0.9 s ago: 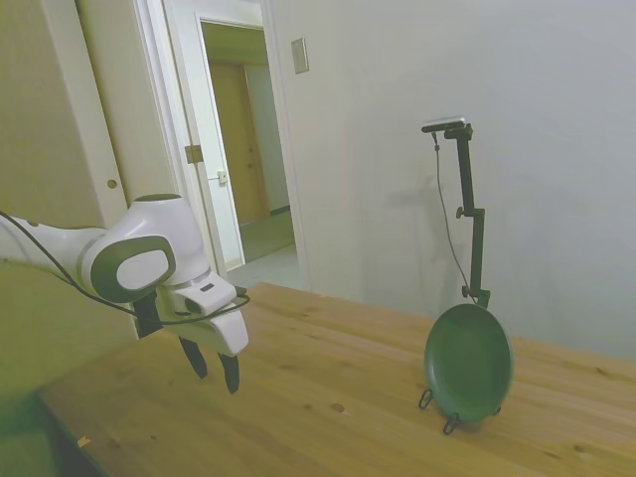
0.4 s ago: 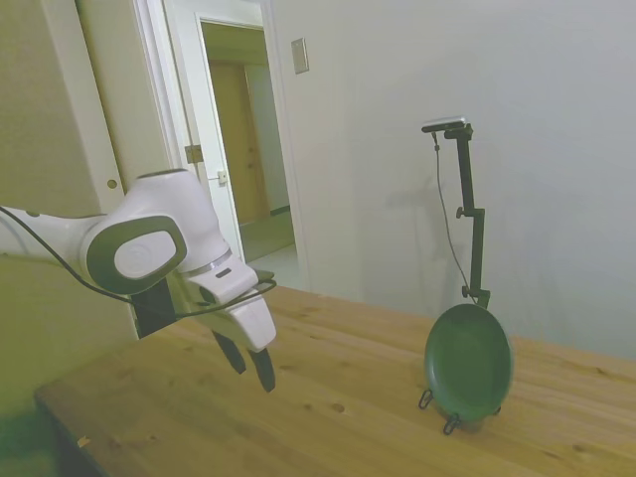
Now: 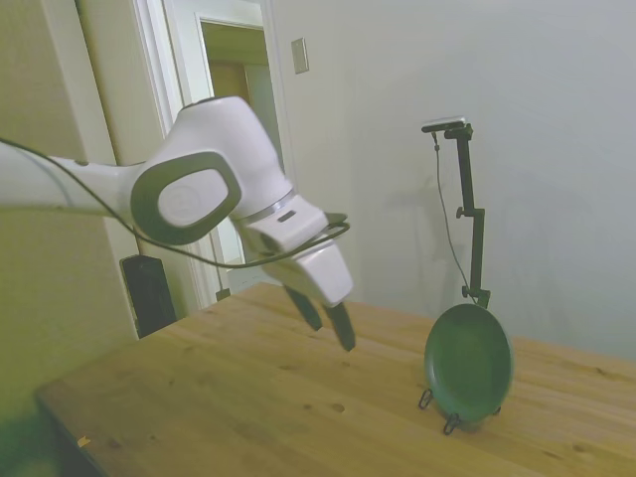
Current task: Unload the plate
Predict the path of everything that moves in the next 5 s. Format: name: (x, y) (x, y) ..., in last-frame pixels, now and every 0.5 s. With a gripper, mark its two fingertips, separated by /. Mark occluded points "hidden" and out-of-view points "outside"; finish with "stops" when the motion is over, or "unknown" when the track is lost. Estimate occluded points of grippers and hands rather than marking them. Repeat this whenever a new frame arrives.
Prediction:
green plate: (468, 363) (468, 363) (468, 363) (468, 363) (468, 363) (468, 363) (468, 363) (468, 363) (468, 363) (469, 360) (449, 347)
gripper: (348, 347)/(318, 328) (394, 320)/(359, 305) (475, 298)/(419, 295) (550, 280)/(489, 294) (539, 274)/(485, 292) (527, 295)/(481, 316) (517, 301)/(477, 327) (525, 313)/(486, 342) (516, 315)/(485, 336) (504, 320)/(489, 330) (497, 310)/(497, 310)

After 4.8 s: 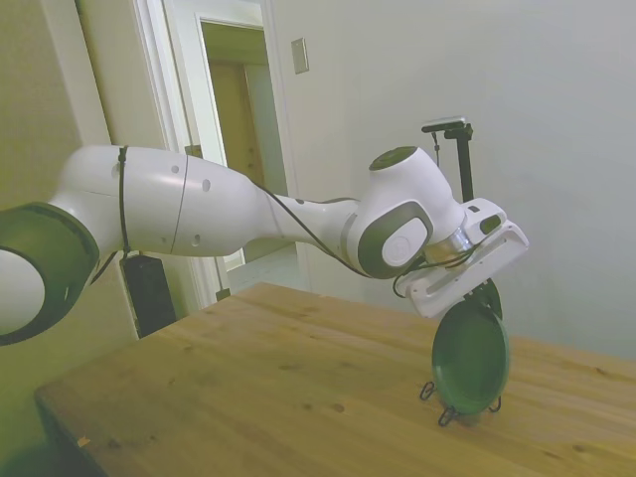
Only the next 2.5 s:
green plate: (470, 357) (419, 332) (367, 308) (358, 327) (359, 353) (356, 357)
gripper: (499, 318)/(497, 319) (474, 291)/(474, 291) (408, 288)/(408, 288) (396, 334)/(396, 334) (399, 351)/(399, 351) (402, 351)/(396, 348)

